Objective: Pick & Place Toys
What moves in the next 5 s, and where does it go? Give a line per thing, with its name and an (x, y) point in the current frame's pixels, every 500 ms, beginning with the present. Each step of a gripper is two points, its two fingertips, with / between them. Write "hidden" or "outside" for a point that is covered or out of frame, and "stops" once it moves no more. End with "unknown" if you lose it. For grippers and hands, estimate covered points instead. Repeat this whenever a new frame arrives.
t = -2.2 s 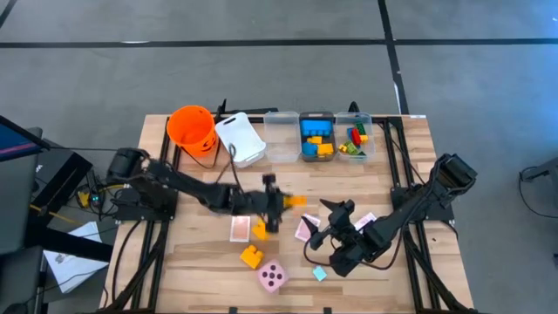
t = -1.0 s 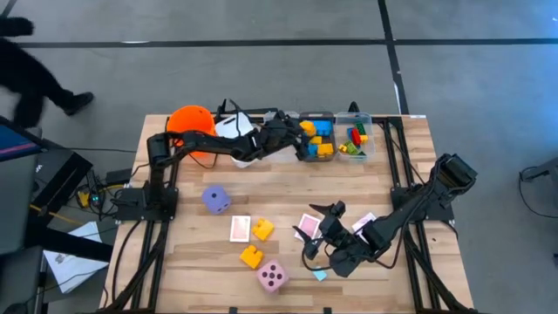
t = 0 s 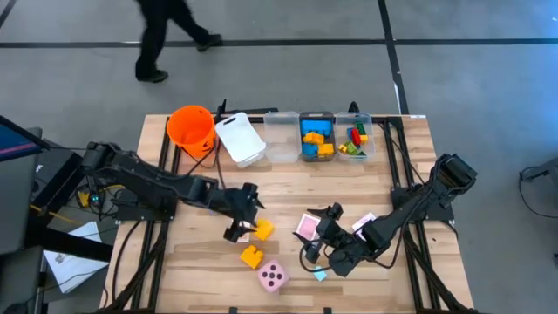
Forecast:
square yellow toy block: (262, 229) (262, 229) (264, 229) (265, 229) (265, 230) (271, 216) (290, 177) (316, 139) (326, 142) stops
robot's left gripper: (265, 208)/(257, 229) (262, 214)/(254, 234) (267, 218)/(259, 237) (271, 220)/(263, 239) (270, 223)/(262, 241) (273, 211)/(270, 226) (290, 166)/(294, 182) (316, 132)/(320, 147) (320, 126)/(327, 143) (303, 151)/(304, 170) (264, 206)/(260, 229)
robot's right gripper: (294, 232)/(307, 210) (293, 228)/(306, 207) (290, 225)/(303, 204) (290, 225)/(303, 204) (290, 225)/(303, 204) (290, 223)/(303, 204) (299, 204)/(314, 183) (301, 196)/(316, 175) (301, 198)/(316, 177) (301, 206)/(314, 183) (292, 233)/(302, 210)

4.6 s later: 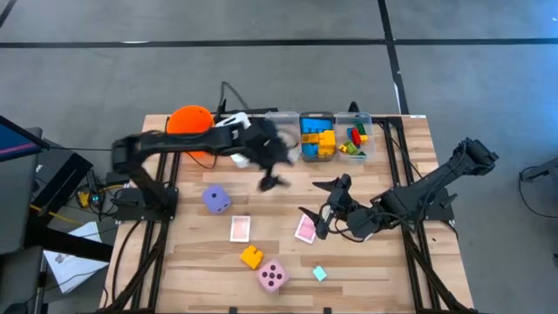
robot's left gripper: (294, 168)/(290, 187) (258, 205)/(256, 227) (254, 203)/(255, 221) (257, 183)/(261, 200) (257, 179)/(262, 195) stops
robot's right gripper: (300, 206)/(313, 183) (292, 238)/(302, 216) (293, 235)/(306, 218) (293, 231)/(307, 216) (293, 230)/(306, 215) (292, 229)/(306, 214) (291, 229)/(305, 214) (301, 225)/(316, 209) (321, 223)/(338, 209) (314, 228)/(330, 213) (306, 227)/(321, 210)

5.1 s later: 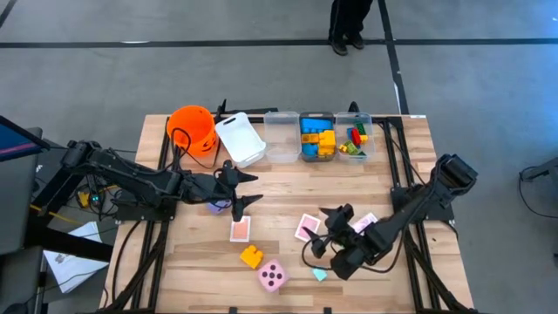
robot's left gripper: (258, 178)/(263, 194) (260, 176)/(265, 192) (262, 172)/(266, 188) (261, 173)/(266, 190) (261, 174)/(266, 190) (260, 176)/(265, 192) (260, 176)/(264, 193) (263, 191)/(265, 209) (283, 212)/(283, 220) (287, 228)/(287, 228) (306, 241)/(306, 241)
robot's right gripper: (304, 226)/(319, 208) (305, 224)/(320, 207) (320, 212)/(336, 196) (331, 209)/(348, 197) (323, 218)/(334, 204) (312, 226)/(321, 212) (307, 231)/(316, 216) (305, 232)/(313, 216) (307, 234)/(316, 219) (312, 233)/(321, 218) (315, 238)/(322, 220)

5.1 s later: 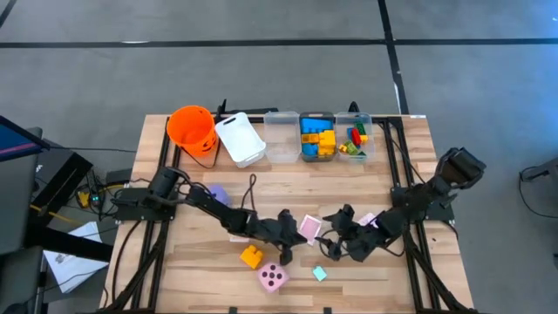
pink playing card box: (309, 229) (309, 229) (295, 212) (289, 212) (289, 215) (289, 215) (289, 216) (288, 218) (286, 219) (285, 218) (283, 216)
robot's left gripper: (308, 241)/(308, 241) (299, 235)/(299, 235) (284, 219)/(284, 219) (280, 221)/(280, 221) (283, 229)/(283, 229) (284, 228)/(284, 228) (277, 225)/(277, 225) (271, 216)/(271, 216) (270, 194)/(270, 194) (272, 212)/(272, 212) (271, 214)/(271, 214)
robot's right gripper: (316, 238)/(323, 220) (317, 238)/(324, 220) (317, 239)/(324, 221) (309, 221)/(316, 202) (306, 201)/(312, 191) (302, 201)/(302, 200) (299, 205)/(299, 205) (301, 222)/(301, 221) (301, 230)/(301, 230) (296, 224)/(296, 224) (295, 217)/(295, 217)

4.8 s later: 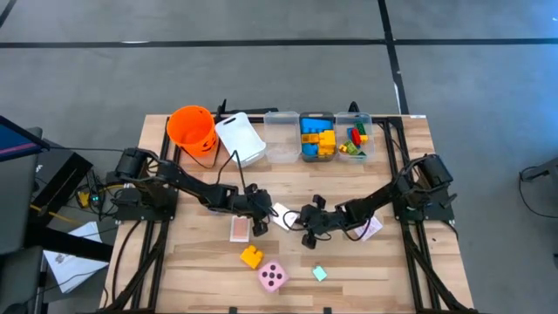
pink playing card box: (284, 216) (281, 215) (282, 217) (282, 215) (283, 213) (284, 212) (284, 212) (284, 212) (284, 211) (283, 199) (279, 173)
robot's left gripper: (272, 212)/(272, 212) (271, 216)/(271, 216) (272, 216)/(272, 216) (272, 213)/(272, 213) (272, 209)/(272, 209) (273, 209)/(273, 209) (273, 209)/(273, 209) (273, 209)/(273, 209) (273, 209)/(273, 209) (270, 196)/(270, 196) (253, 177)/(253, 177)
robot's right gripper: (296, 221)/(296, 221) (295, 215)/(295, 215) (294, 226)/(297, 218) (295, 232)/(300, 216) (296, 223)/(306, 207) (302, 225)/(311, 209) (293, 226)/(301, 209) (286, 225)/(295, 207) (287, 222)/(294, 208) (286, 212)/(295, 198) (290, 155)/(304, 147)

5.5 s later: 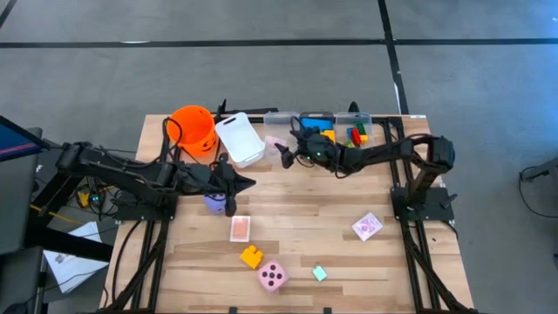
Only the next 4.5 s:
robot's left gripper: (256, 181)/(256, 181) (255, 182)/(255, 182) (256, 190)/(256, 190) (271, 206)/(270, 214) (278, 205)/(278, 223) stops
robot's right gripper: (276, 143)/(290, 132) (269, 186)/(276, 171) (286, 243)/(293, 223) (293, 254)/(300, 234) (321, 256)/(317, 236) (360, 249)/(355, 230) (369, 240)/(365, 222) (377, 238)/(369, 216) (363, 238)/(351, 219) (364, 242)/(354, 222)

